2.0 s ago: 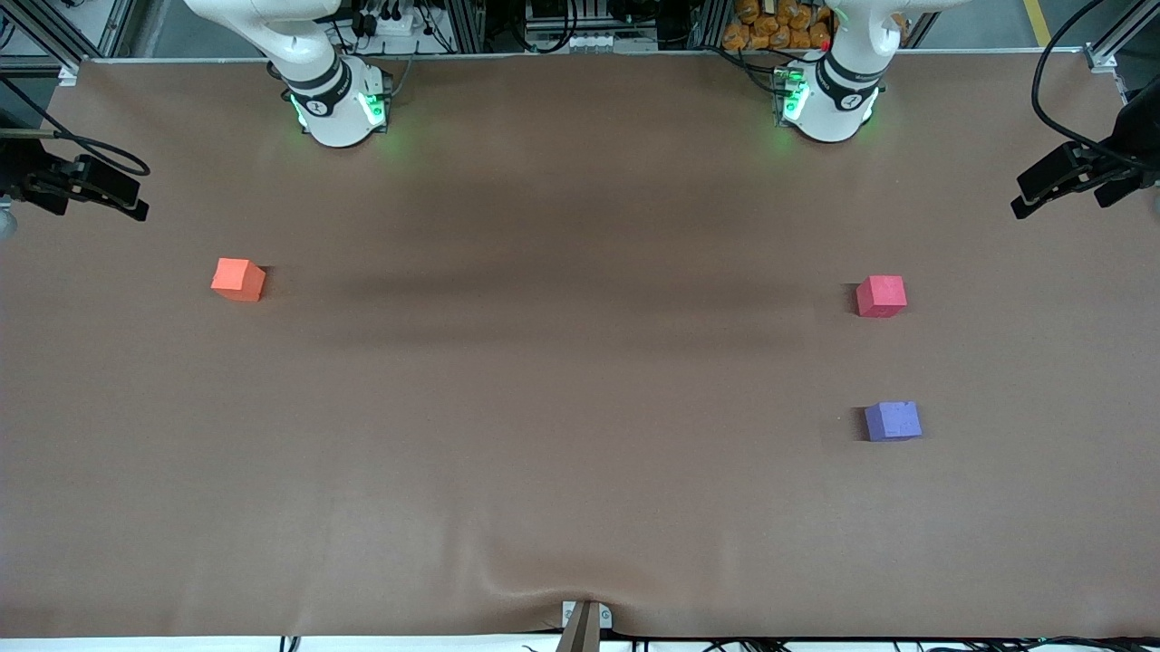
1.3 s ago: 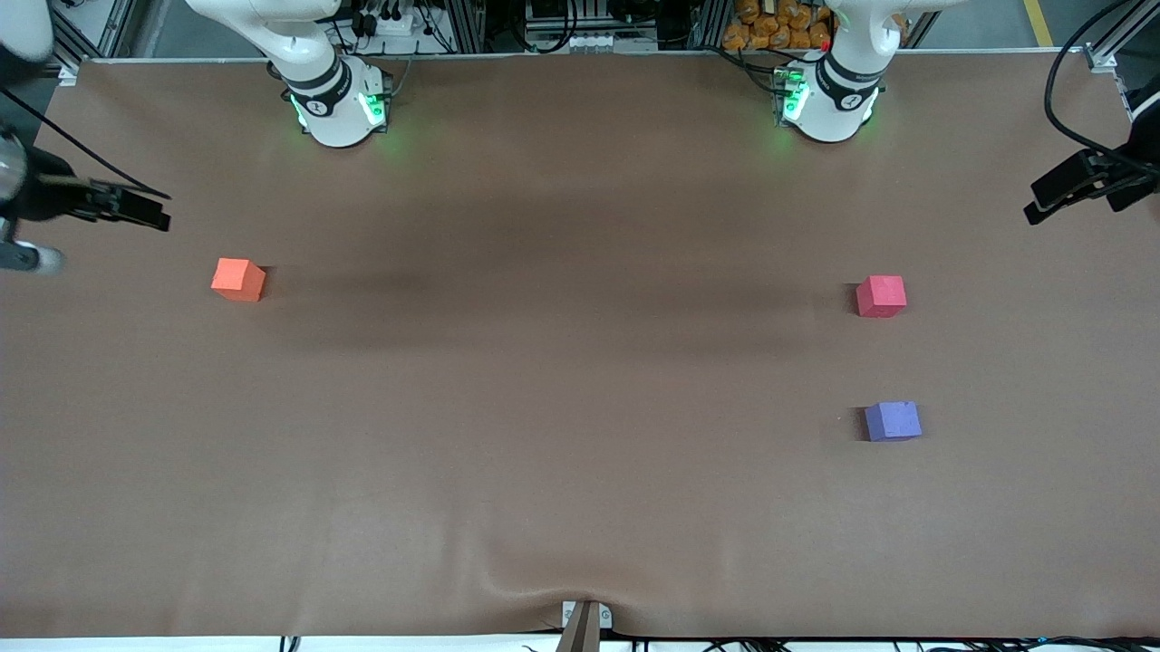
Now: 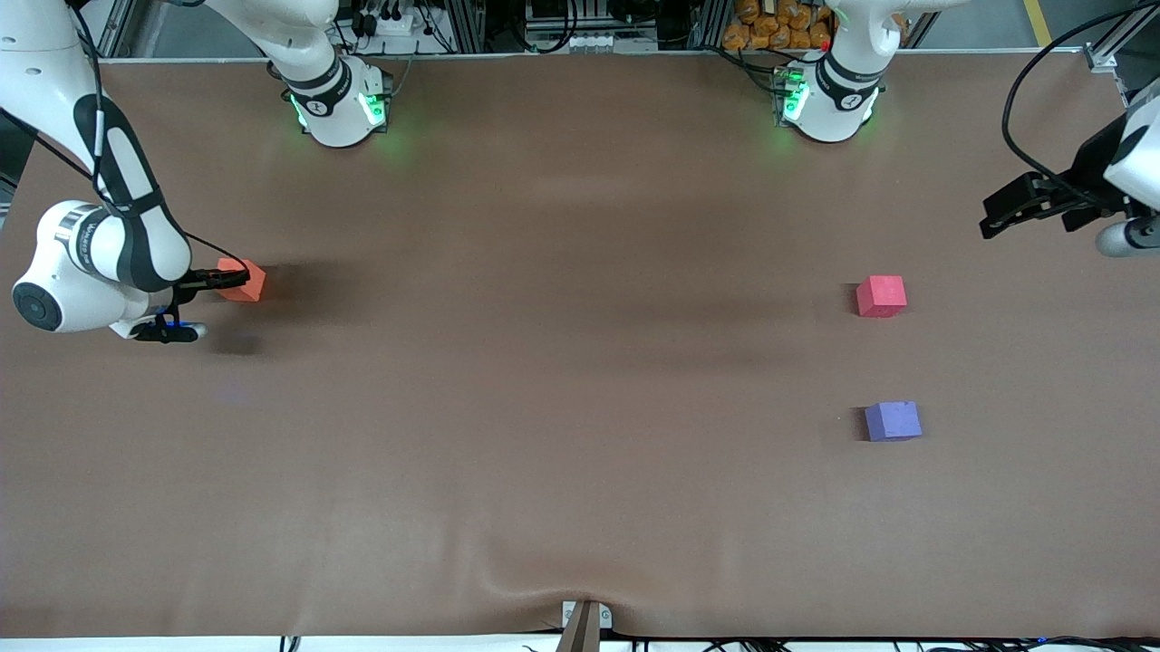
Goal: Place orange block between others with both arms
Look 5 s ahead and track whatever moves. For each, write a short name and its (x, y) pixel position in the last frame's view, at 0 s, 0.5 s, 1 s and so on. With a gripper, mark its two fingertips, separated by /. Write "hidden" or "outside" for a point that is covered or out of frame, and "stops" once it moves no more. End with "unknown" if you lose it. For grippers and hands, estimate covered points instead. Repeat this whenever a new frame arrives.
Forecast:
orange block: (237, 279) (236, 279) (265, 312) (381, 354) (483, 371) (518, 364) (553, 357) (564, 355) (564, 355) hidden hidden
robot's left gripper: (987, 232)/(1062, 224) (969, 240)/(1043, 235) (975, 240)/(1050, 235) (974, 240)/(1049, 235) (973, 240)/(1048, 235) (972, 240)/(1047, 235) (956, 246)/(1030, 242) (776, 310)/(841, 315) (571, 339)/(626, 340) (532, 343)/(581, 344) (537, 350)/(584, 345)
robot's right gripper: (204, 273)/(245, 273) (217, 274)/(240, 274) (217, 308)/(240, 304) (370, 354)/(390, 344) (511, 360)/(533, 353) (541, 342)/(563, 336) (537, 351)/(583, 340) (456, 387)/(510, 379) (308, 370)/(366, 361) (179, 284)/(239, 282) (129, 237)/(191, 240)

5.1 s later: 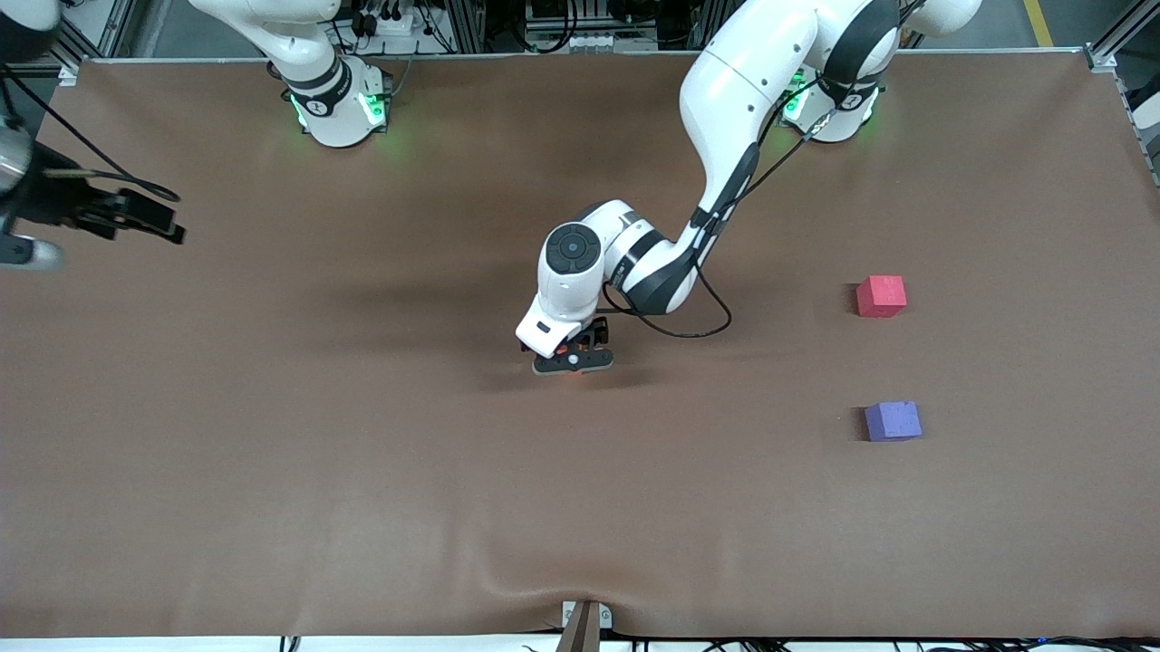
orange block: hidden hidden (705, 378) (853, 367) (916, 362) (893, 362) stops
robot's left gripper: (538, 350)/(584, 345) (552, 361)/(581, 357) (723, 387)/(753, 379) (908, 367)/(936, 363) (900, 362)/(925, 358) (880, 360)/(904, 359) (877, 361)/(902, 359) (873, 363)/(898, 362) (882, 372)/(928, 365) (970, 314)/(1029, 305) (989, 228)/(1063, 225)
robot's right gripper: (121, 234)/(183, 238) (67, 207)/(136, 213) (51, 199)/(125, 207) (57, 212)/(131, 219) (63, 219)/(137, 225) (73, 224)/(146, 228) stops

